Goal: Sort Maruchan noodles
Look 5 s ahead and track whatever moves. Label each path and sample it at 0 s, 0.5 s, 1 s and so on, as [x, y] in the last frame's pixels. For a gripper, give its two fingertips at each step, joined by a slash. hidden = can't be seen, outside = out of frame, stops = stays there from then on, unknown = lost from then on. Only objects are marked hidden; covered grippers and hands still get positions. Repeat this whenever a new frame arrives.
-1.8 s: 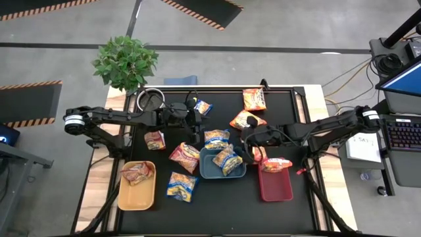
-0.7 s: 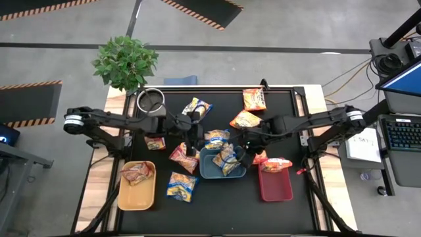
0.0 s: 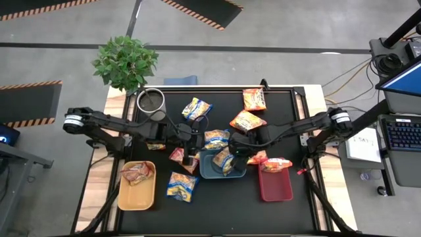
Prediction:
left gripper: [207, 149]/[206, 151] [206, 150]/[205, 152] [206, 150]/[205, 152] [206, 150]/[205, 152] [206, 150]/[205, 152] [206, 150]/[205, 152] [206, 150]/[205, 152] [206, 152]/[206, 154] [207, 154]/[207, 156] [207, 160]/[206, 162] [207, 166]/[206, 168]
right gripper: [224, 155]/[233, 170] [226, 155]/[233, 170] [227, 157]/[232, 169] [227, 159]/[231, 169] [227, 161]/[230, 168] [226, 163]/[229, 168] [228, 163]/[230, 168] [229, 163]/[232, 169] [224, 162]/[229, 170] stops

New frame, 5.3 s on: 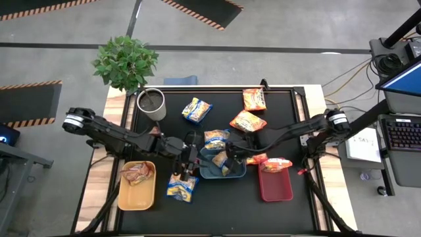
left gripper: [209, 165]/[208, 167] [214, 162]/[214, 164] [222, 151]/[222, 154] [228, 145]/[227, 153] [233, 146]/[230, 157] [233, 150]/[231, 156] [232, 152]/[230, 155] [232, 154]/[230, 157] [232, 156]/[231, 159] [234, 155]/[232, 158] [234, 153]/[233, 155]
right gripper: [225, 162]/[230, 170] [232, 155]/[236, 165] [233, 153]/[235, 158] [234, 152]/[235, 156] [234, 153]/[235, 156] [234, 152]/[234, 156] [232, 151]/[233, 154] [229, 148]/[231, 152] [229, 148]/[233, 155] [227, 149]/[234, 162] [227, 149]/[232, 161]

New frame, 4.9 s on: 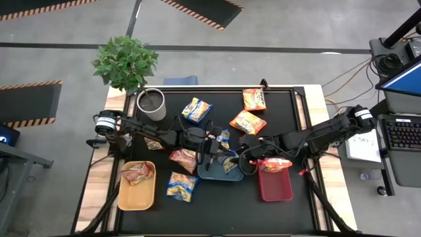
blue noodle packet: [228, 161] [228, 159] [227, 158] [229, 156] [233, 157] [236, 159] stops
left gripper: [235, 153]/[234, 156] [232, 151]/[231, 153] [211, 149]/[211, 152] [202, 151]/[201, 154] [205, 153]/[204, 156] [209, 156]/[208, 159] [212, 160]/[212, 162] [207, 158]/[204, 164] [200, 156]/[194, 166] [193, 153]/[184, 167] [188, 149]/[175, 169]
right gripper: [227, 149]/[232, 162] [228, 149]/[232, 159] [229, 151]/[231, 156] [231, 150]/[232, 154] [230, 156]/[232, 160] [231, 159]/[233, 164] [233, 162]/[236, 167] [235, 153]/[237, 158] [237, 141]/[239, 145] [239, 128]/[240, 133] [241, 120]/[241, 122]

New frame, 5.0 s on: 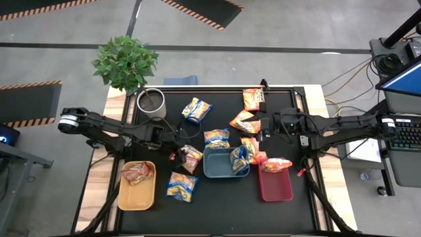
left gripper: [188, 149]/[175, 169] [185, 149]/[173, 169] [184, 149]/[173, 168] [183, 151]/[172, 168] [181, 152]/[172, 167] [181, 153]/[172, 167] [180, 156]/[175, 163] [181, 148]/[172, 164] [184, 143]/[171, 163] stops

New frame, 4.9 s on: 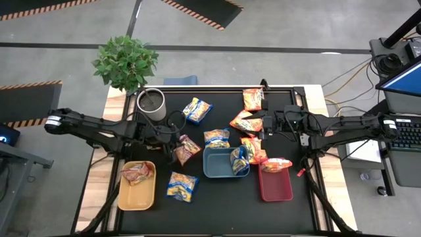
left gripper: [183, 144]/[170, 164] [183, 147]/[171, 165] [183, 150]/[172, 167] [183, 153]/[174, 168] [181, 155]/[173, 168] [180, 156]/[175, 166] [181, 156]/[177, 164] [182, 155]/[178, 163] [184, 155]/[179, 162] [184, 154]/[181, 161] [185, 153]/[181, 159]

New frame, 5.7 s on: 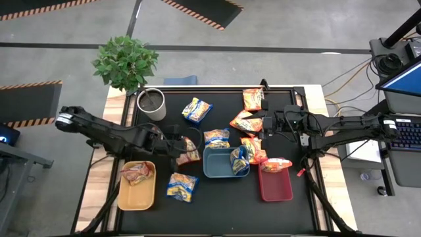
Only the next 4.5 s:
dark red noodle packet: [185, 151] [160, 166] [146, 183] [145, 187] [145, 188] [145, 190] [144, 191] stops
left gripper: [185, 151]/[182, 155] [161, 166]/[158, 169] [147, 182]/[143, 184] [146, 186]/[142, 189] [145, 186]/[140, 189] [143, 189]/[136, 193] [144, 190]/[132, 197] [146, 191]/[128, 201] [147, 193]/[129, 203] [148, 195]/[130, 205]

